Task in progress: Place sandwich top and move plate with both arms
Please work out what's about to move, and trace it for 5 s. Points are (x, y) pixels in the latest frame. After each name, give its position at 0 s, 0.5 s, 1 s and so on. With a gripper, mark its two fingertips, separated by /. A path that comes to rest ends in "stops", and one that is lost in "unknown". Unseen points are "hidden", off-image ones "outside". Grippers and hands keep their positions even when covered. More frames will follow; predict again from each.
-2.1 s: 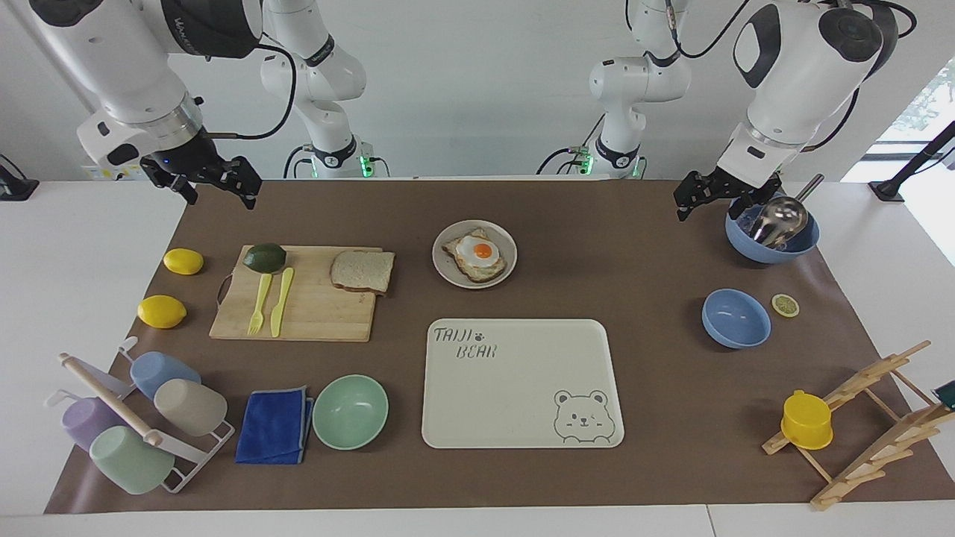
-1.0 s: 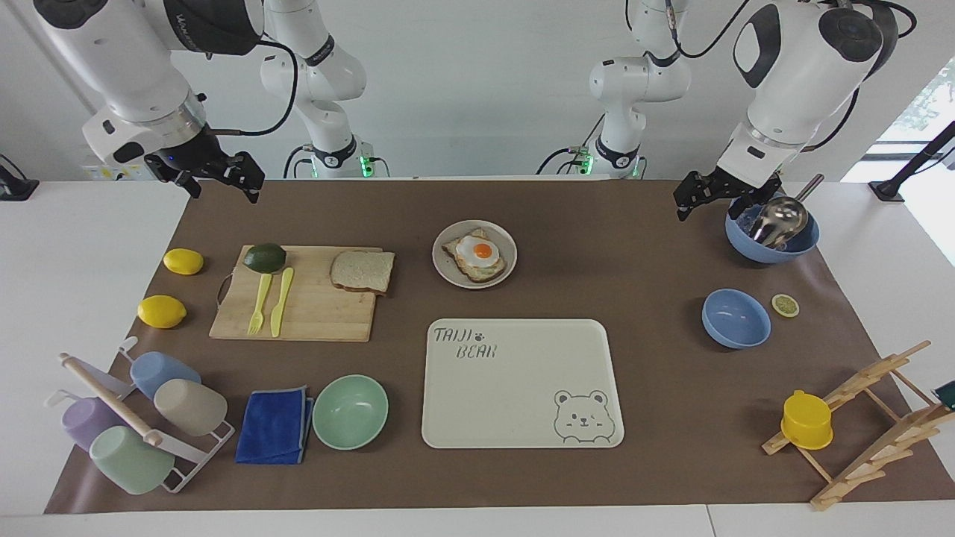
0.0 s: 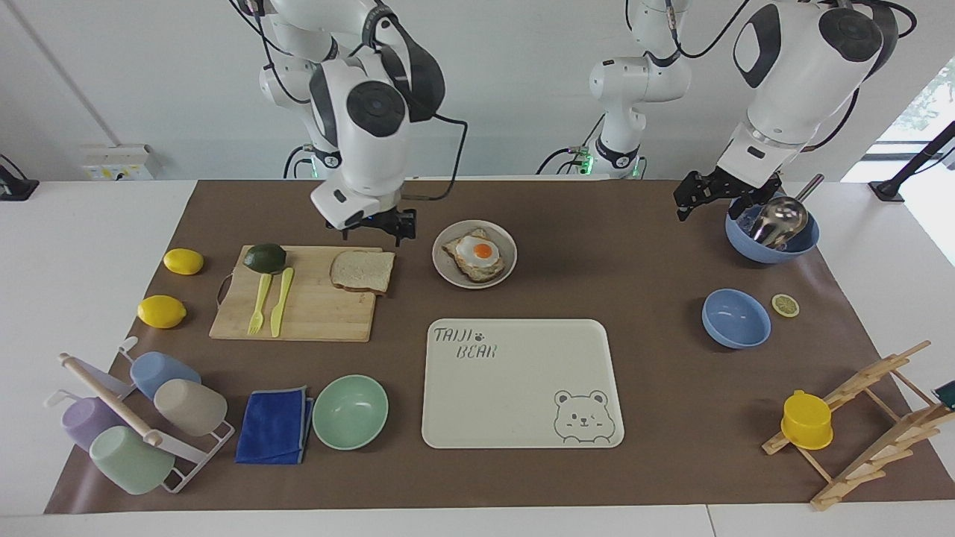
plain bread slice: (363, 270) (363, 270) (363, 270) (363, 270) (362, 270) (364, 269) (425, 258) (458, 253) (473, 251) stops
robot's right gripper: (346, 235)/(393, 242) (372, 269)/(411, 276) (369, 266)/(402, 271) (365, 265)/(396, 271) (366, 265)/(393, 269) (384, 264)/(391, 265) (442, 242)/(445, 242) (483, 233)/(486, 233) (491, 238)/(494, 238) (477, 236)/(500, 237) (380, 235)/(427, 245)

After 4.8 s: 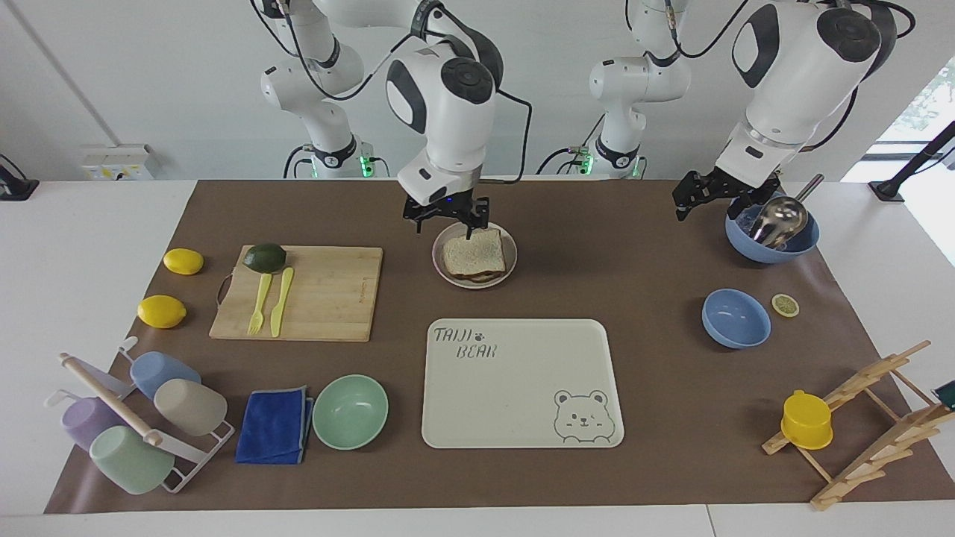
plain bread slice: (473, 254) (473, 254) (473, 254) (473, 254) (473, 254) (473, 254) (473, 254) (474, 254) (478, 258) (492, 262) (531, 310)
round white plate: (475, 254) (475, 254) (475, 254) (475, 254) (475, 254) (475, 254) (475, 254) (475, 254) (480, 257) (493, 259) (530, 304)
bread slice with fried egg: (475, 255) (475, 255) (475, 255) (475, 255) (475, 255) (475, 255) (475, 255) (475, 256) (479, 258) (492, 259) (527, 305)
robot's left gripper: (683, 216)/(731, 214) (634, 206)/(680, 208) (571, 200)/(611, 203) (517, 227)/(553, 229) (507, 241)/(538, 242) (505, 245)/(529, 245) (503, 249)/(520, 249) (510, 250)/(512, 250) (513, 249)/(515, 249) (536, 248)/(538, 248) (575, 288)/(576, 288)
robot's right gripper: (416, 230)/(461, 237) (306, 225)/(355, 237) (220, 204)/(272, 214) (208, 199)/(259, 209) (205, 192)/(256, 202) (191, 198)/(244, 202) (193, 198)/(244, 201) (182, 197)/(233, 200) stops

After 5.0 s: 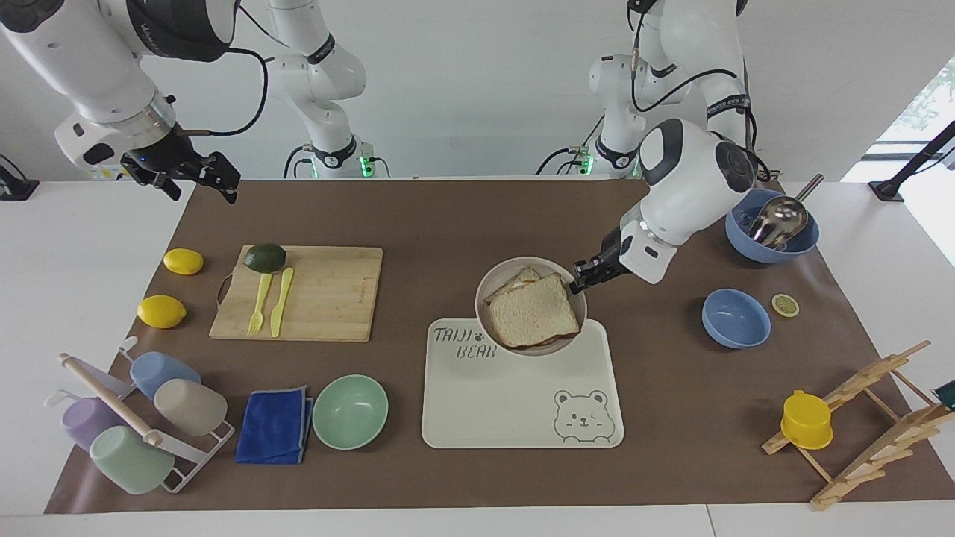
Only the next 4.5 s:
plain bread slice: (533, 312) (535, 382) (524, 387) stops
round white plate: (531, 306) (535, 376) (524, 381) stops
bread slice with fried egg: (528, 307) (532, 376) (521, 381) stops
robot's left gripper: (576, 291)/(577, 291) (580, 359)/(581, 359) (568, 369)/(569, 369) (565, 367)/(570, 366) (592, 358)/(625, 353) (665, 294)/(708, 287) (707, 218)/(752, 208) (685, 191)/(731, 183) stops

